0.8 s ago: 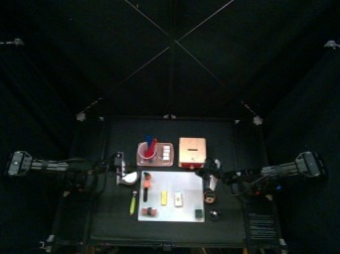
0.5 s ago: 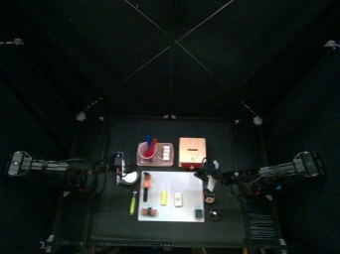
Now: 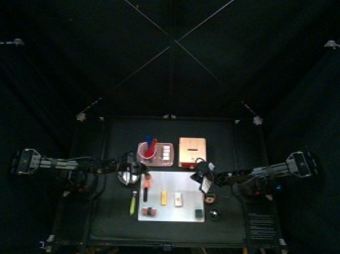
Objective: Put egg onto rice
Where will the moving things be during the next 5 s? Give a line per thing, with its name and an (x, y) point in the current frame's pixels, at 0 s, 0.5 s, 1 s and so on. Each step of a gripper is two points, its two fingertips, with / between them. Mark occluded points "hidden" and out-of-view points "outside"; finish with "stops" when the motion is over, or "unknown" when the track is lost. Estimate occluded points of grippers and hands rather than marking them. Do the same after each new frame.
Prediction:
yellow egg slice: (164, 198) (164, 198) (164, 198) (164, 198) (164, 198) (164, 198) (164, 198) (164, 198) (167, 198) (171, 199) (174, 199)
robot's left gripper: (146, 168)/(146, 171) (161, 170)/(161, 182) (166, 175)/(170, 181) (166, 182)/(170, 191) (158, 185)/(167, 192) (160, 189)/(170, 193) (158, 197)/(168, 200) (160, 197)/(170, 200) (161, 197)/(170, 200) (166, 197)/(174, 200) (174, 200)/(183, 201)
robot's right gripper: (191, 178)/(192, 177) (192, 178)/(192, 177) (194, 179)/(194, 178) (195, 179)/(195, 178) (196, 180)/(197, 179) (197, 180)/(197, 179) (197, 181)/(197, 180) stops

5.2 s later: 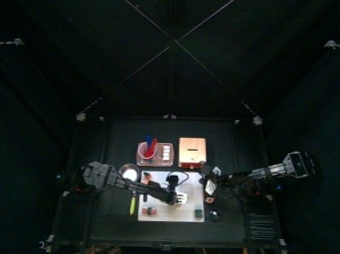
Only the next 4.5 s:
robot's left gripper: (173, 199)/(182, 201) (175, 199)/(184, 200) (175, 199)/(183, 200) (174, 199)/(185, 200) (174, 198)/(185, 199) (172, 194)/(183, 197) (170, 183)/(179, 191) (164, 173)/(169, 184) (149, 173)/(149, 186) (141, 175)/(139, 189)

